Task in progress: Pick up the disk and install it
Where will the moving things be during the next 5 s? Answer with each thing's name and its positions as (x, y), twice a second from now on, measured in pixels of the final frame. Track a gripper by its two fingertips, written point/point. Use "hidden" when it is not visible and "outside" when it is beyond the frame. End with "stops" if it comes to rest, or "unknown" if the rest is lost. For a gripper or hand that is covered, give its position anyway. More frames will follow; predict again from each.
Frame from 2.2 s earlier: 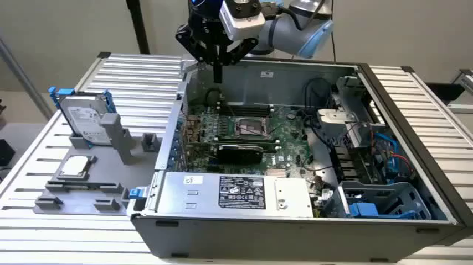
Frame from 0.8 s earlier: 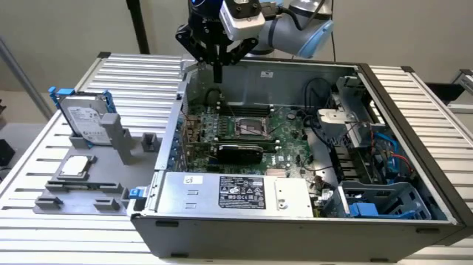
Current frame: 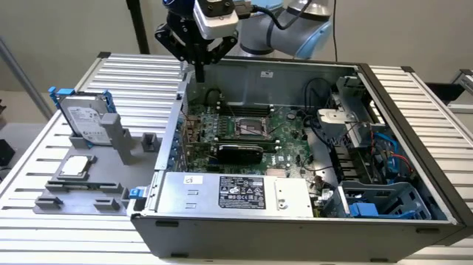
gripper: (219, 84)/(219, 84) (205, 83)/(205, 83) (192, 82)/(192, 82) (179, 81)/(179, 81) (166, 79)/(166, 79) (153, 77)/(153, 77) (141, 76)/(141, 76) (128, 75)/(128, 75) (115, 75)/(115, 75) (102, 75)/(102, 75) (88, 75)/(88, 75)

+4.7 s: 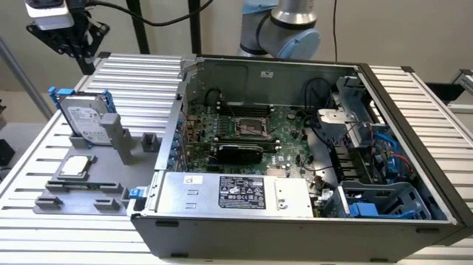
gripper: (96, 75)/(96, 75) (83, 75)/(83, 75) (70, 76)/(70, 76) (63, 77)/(63, 77) stops

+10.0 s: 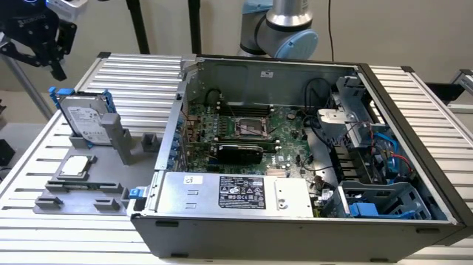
gripper: (62, 80)/(62, 80) (62, 81)/(62, 81) (63, 83)/(63, 83) (63, 84)/(63, 84) (64, 85)/(64, 85) (64, 85)/(64, 85) (63, 85)/(63, 85) (68, 65)/(48, 95) (69, 67)/(49, 97) (70, 71)/(52, 101) (72, 75)/(54, 104)

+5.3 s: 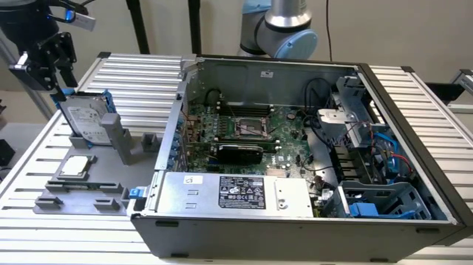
gripper: (73, 77)/(55, 107) (75, 81)/(57, 110) (76, 85)/(59, 114) (77, 88)/(61, 118) (78, 90)/(62, 119) (72, 109)/(72, 109) stops

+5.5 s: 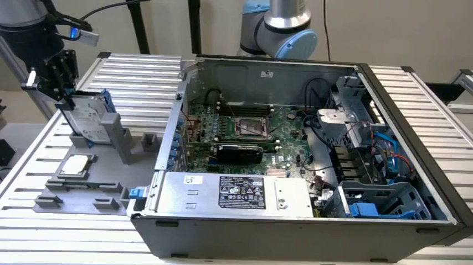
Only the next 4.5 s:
hard disk in blue caddy: (89, 116) (87, 110) (84, 105) (80, 98) (75, 88) (72, 79) (69, 69) (68, 59) (68, 48) (67, 42)
gripper: (72, 109)/(72, 109) (69, 105)/(69, 105) (66, 97)/(66, 97) (61, 88)/(61, 88) (56, 78)/(56, 78) (52, 67)/(52, 67) (49, 55)/(49, 55) (47, 43)/(47, 43) (48, 29)/(48, 29) (50, 16)/(50, 16)

